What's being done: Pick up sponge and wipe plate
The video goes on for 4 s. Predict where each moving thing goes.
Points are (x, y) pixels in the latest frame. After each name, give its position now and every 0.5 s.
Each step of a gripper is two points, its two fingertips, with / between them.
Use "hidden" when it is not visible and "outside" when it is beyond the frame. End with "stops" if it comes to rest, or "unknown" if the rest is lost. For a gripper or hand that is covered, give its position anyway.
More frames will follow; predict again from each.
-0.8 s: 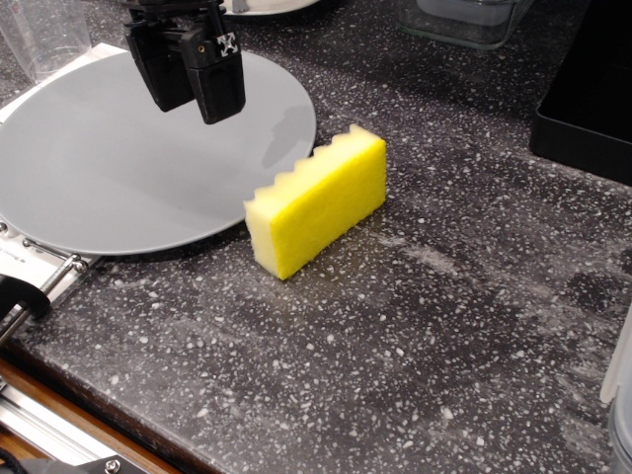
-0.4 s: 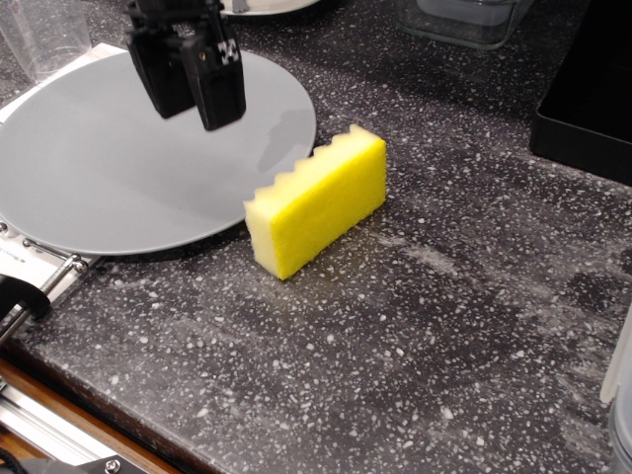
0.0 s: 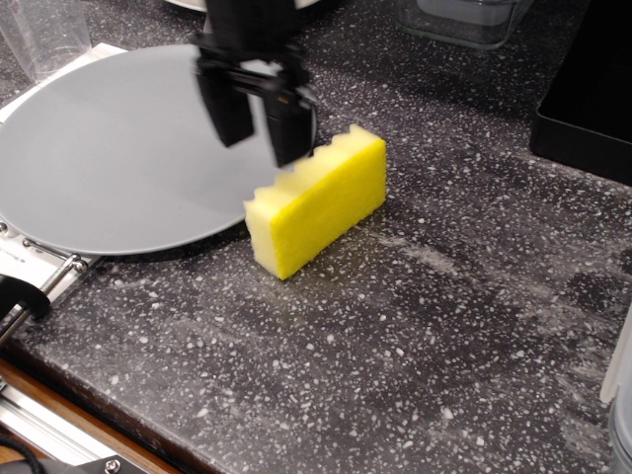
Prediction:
yellow sponge: (316, 200) (321, 201) (327, 201) (308, 137) (260, 125) (238, 128) (204, 112) (159, 97) (119, 77)
gray plate: (152, 149) (152, 149) (152, 149) (152, 149) (152, 149) (151, 150) (122, 140) (93, 126) (85, 123)
clear plastic cup: (46, 35) (46, 35) (46, 35) (46, 35) (46, 35) (46, 35) (38, 32) (23, 18) (16, 15)
black robot gripper: (239, 141)/(294, 161) (262, 167)/(316, 191) (285, 193)/(338, 221) (275, 124)/(311, 142) (228, 117)/(258, 131) (199, 126)/(228, 140) (166, 111)/(191, 124) (121, 93)/(145, 106) (83, 70)/(109, 82)

